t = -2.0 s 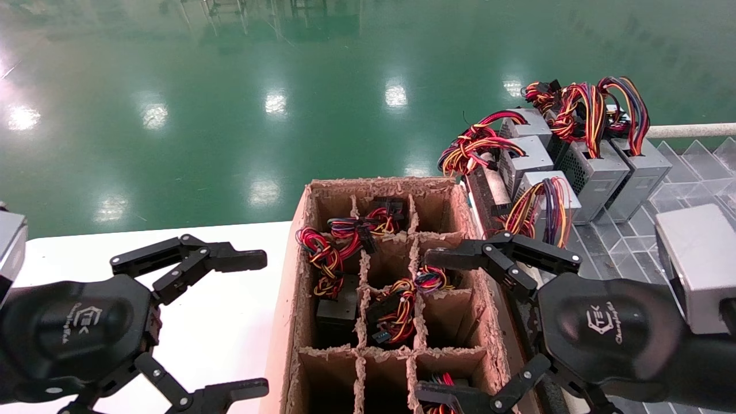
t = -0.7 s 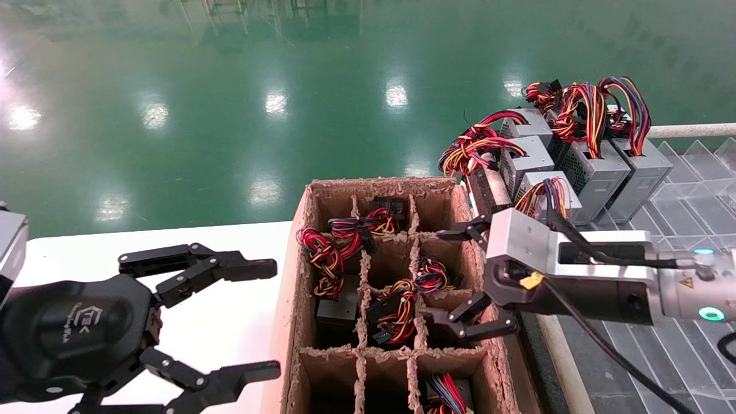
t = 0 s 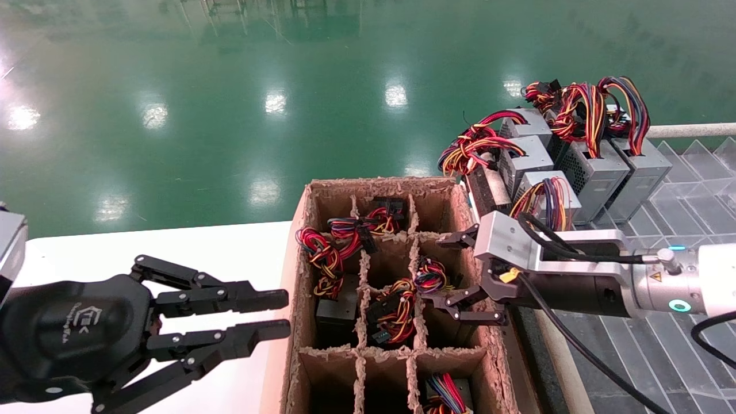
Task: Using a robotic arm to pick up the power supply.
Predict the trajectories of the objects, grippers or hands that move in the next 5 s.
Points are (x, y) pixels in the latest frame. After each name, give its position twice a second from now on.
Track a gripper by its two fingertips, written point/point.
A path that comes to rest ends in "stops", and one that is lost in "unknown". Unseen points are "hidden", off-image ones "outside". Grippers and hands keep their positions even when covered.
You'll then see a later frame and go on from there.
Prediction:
grey power supply with coloured cables: (434, 290) (434, 290) (433, 287) (441, 241) (474, 146) (568, 134) (654, 158) (710, 171) (669, 195) (644, 208) (632, 209)
robot's right gripper: (435, 297)/(446, 254) (429, 283)/(436, 261) (429, 267)/(431, 259) (440, 188)/(443, 179) (521, 52)/(525, 38) (670, 10)/outside outside outside outside (717, 136)/(724, 127) (717, 135)/(724, 127)

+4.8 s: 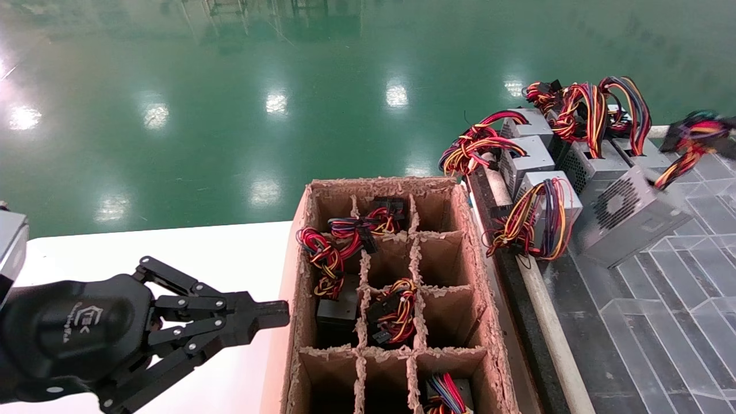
grey power supply with coloured cables: (637, 209) (625, 207) (613, 213) (607, 214) stops
robot's left gripper: (289, 320)/(289, 314) (289, 320)/(289, 314) (289, 320)/(289, 314) (289, 320)/(289, 314) (289, 320)/(289, 314) (289, 320)/(289, 314) (289, 320)/(289, 314) (289, 322)/(289, 312) (287, 340)/(286, 297) (277, 370)/(275, 275) (266, 387)/(266, 265)
robot's right gripper: (721, 135)/(728, 127) (683, 144)/(689, 137) (637, 166)/(641, 158) (631, 160)/(636, 152) (627, 149)/(642, 128) (603, 162)/(636, 119) (542, 208)/(575, 153) (493, 254)/(518, 191) (456, 316)/(471, 236) (440, 395)/(442, 285) (439, 397)/(440, 287)

